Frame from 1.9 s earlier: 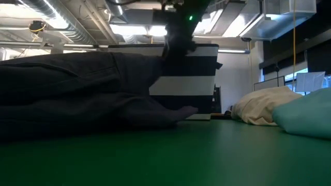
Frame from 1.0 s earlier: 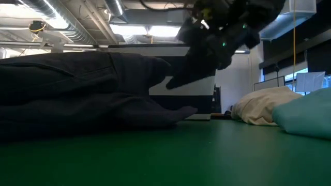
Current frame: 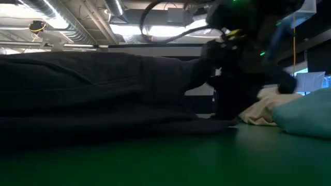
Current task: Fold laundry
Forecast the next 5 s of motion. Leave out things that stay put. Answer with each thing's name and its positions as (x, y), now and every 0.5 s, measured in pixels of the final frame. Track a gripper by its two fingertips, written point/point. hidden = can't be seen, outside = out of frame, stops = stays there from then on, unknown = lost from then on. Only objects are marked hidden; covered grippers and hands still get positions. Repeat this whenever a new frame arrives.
dark grey shorts: (99, 98) (98, 99) (96, 99) (92, 96) (88, 93) (86, 92) (85, 93) (84, 93) stops
robot's left gripper: outside outside outside outside outside outside outside outside outside outside (36, 23)/(29, 18)
robot's right gripper: (218, 125)/(218, 125) (239, 109)/(239, 109) (204, 93)/(204, 93) (185, 85)/(185, 85) (184, 95)/(184, 95) (180, 111)/(180, 111) (178, 109)/(178, 109) (177, 107)/(177, 107) (160, 84)/(160, 84) stops

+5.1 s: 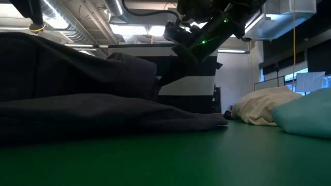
dark grey shorts: (82, 93) (82, 93) (81, 92) (80, 92) (79, 92) (80, 93) (80, 93) (77, 92) (74, 96) (75, 101) (76, 104)
robot's left gripper: (40, 25)/(30, 19) (56, 34)/(46, 22) (34, 57)/(20, 42) outside outside outside outside outside outside outside outside
robot's right gripper: (159, 84)/(159, 84) (159, 84)/(159, 84) (158, 85)/(158, 85) (158, 84)/(158, 84) (158, 78)/(158, 78) (147, 39)/(147, 39) (145, 48)/(145, 48) (127, 79)/(127, 79) (125, 77)/(125, 77) (127, 81)/(127, 81) (124, 77)/(124, 77)

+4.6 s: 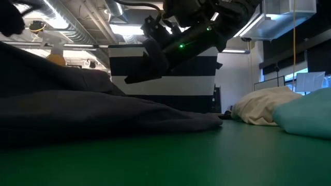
dark grey shorts: (75, 102) (77, 104) (78, 107) (78, 113) (79, 119) stops
robot's right gripper: (127, 81)/(127, 81) (124, 74)/(124, 74) (165, 117)/(165, 117) (189, 131)/(189, 131) (200, 117)/(200, 117) (200, 75)/(200, 75) (187, 46)/(187, 46) (186, 62)/(180, 61) (176, 61)/(165, 59) (167, 52)/(160, 52) (165, 53)/(160, 51)

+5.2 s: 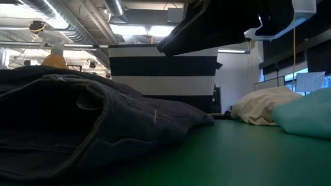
dark grey shorts: (80, 120) (80, 120) (78, 116) (81, 113) (101, 107) (112, 99) (117, 97) (122, 93) (123, 93) (140, 83) (157, 73)
robot's left gripper: outside (8, 74)/outside (37, 48)/outside (73, 43)/(66, 51) (121, 19)/(121, 20) (143, 13)/(143, 14) (146, 5)/(146, 5) outside (143, 8)/(143, 8) (147, 11)/(146, 12) (139, 6)/(139, 7)
robot's right gripper: (164, 51)/(159, 49) (161, 49)/(158, 47) (161, 49)/(158, 47) outside outside outside (108, 26)/(109, 25) (181, 22)/(181, 22) outside (115, 48)/(116, 45) (188, 49)/(187, 49)

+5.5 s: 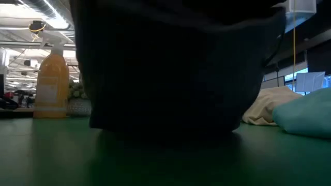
dark grey shorts: (173, 63) (205, 72) (224, 83) (238, 92) (238, 104) (238, 105) (176, 89) (192, 100) (200, 109) (196, 116) (191, 122)
robot's left gripper: outside outside (116, 24)/(109, 30) (133, 83)/(132, 88) (129, 94)/(126, 99) (130, 54)/(129, 57) (109, 63)/(106, 67) (100, 62)/(98, 66) (96, 68)/(93, 72) (65, 109)/(62, 115) (68, 112)/(70, 118)
robot's right gripper: (207, 40)/(207, 39) (234, 53)/(234, 53) (276, 52)/(276, 52) outside outside (302, 111)/(302, 111) (321, 146)/(321, 146) (206, 110)/(206, 110) (183, 132)/(183, 132) (177, 130)/(177, 130) (174, 127)/(174, 127)

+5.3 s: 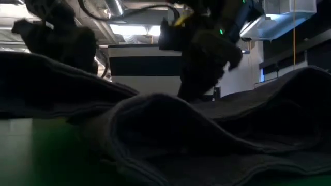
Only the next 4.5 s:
dark grey shorts: (189, 127) (189, 127) (189, 127) (189, 127) (189, 127) (189, 127) (189, 127) (187, 127) (165, 121) (146, 124)
robot's left gripper: (76, 104)/(78, 109) (82, 60)/(82, 62) (59, 25)/(52, 22) (57, 24)/(48, 21) stops
robot's right gripper: (175, 112)/(175, 112) (198, 48)/(198, 48) (272, 64)/(272, 64) (273, 48)/(273, 48) (251, 26)/(250, 26) (321, 88)/(256, 70) outside/(261, 88) (292, 152)/(223, 90) (245, 132)/(209, 93) (224, 107)/(219, 101)

